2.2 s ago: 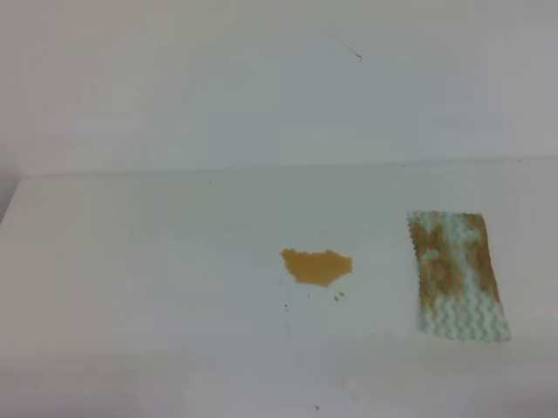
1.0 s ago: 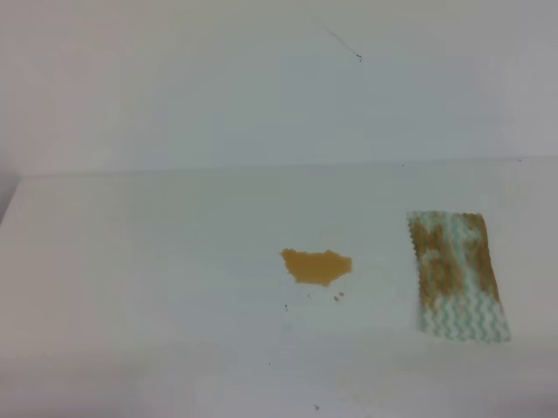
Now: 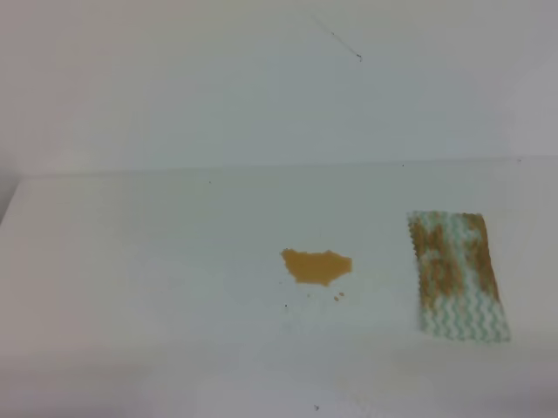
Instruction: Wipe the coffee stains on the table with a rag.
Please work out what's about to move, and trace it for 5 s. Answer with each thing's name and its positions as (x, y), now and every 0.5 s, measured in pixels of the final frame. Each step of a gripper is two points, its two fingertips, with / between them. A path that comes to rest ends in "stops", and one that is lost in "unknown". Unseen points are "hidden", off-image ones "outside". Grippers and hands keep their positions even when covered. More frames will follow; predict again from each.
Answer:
stained green-white rag: (458, 276) (458, 276) (458, 276) (458, 276) (458, 276) (458, 276) (458, 276) (458, 276) (458, 276) (459, 277) (440, 260)
robot's right gripper: outside outside outside outside outside outside (546, 188)/outside (470, 229)/(528, 215) (443, 264)/(496, 257) (452, 277)/(479, 273) (438, 239)/(441, 239)

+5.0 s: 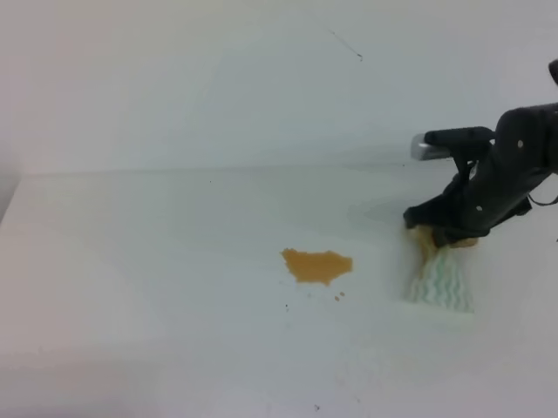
stained green-white rag: (440, 260) (357, 264) (321, 262) (308, 261) (326, 259) (324, 257) (310, 254) (357, 227) (417, 241) (428, 253) (425, 264)
robot's right gripper: (438, 239)/(441, 239) (357, 239)/(360, 239) (301, 255)/(303, 254) (284, 250)/(286, 249) (331, 257)/(333, 256) (292, 253)/(293, 253) (302, 254)/(304, 253) (363, 194)/(365, 193) (429, 204)/(431, 203) (427, 220)/(434, 218) (417, 215)/(462, 198)

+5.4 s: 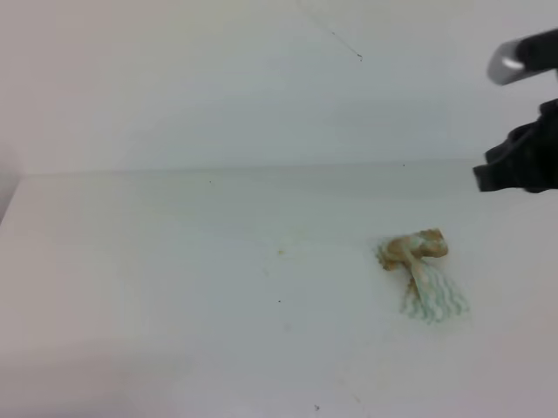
robot's right gripper: (491, 145)/(508, 138) outside outside outside outside outside outside outside stops

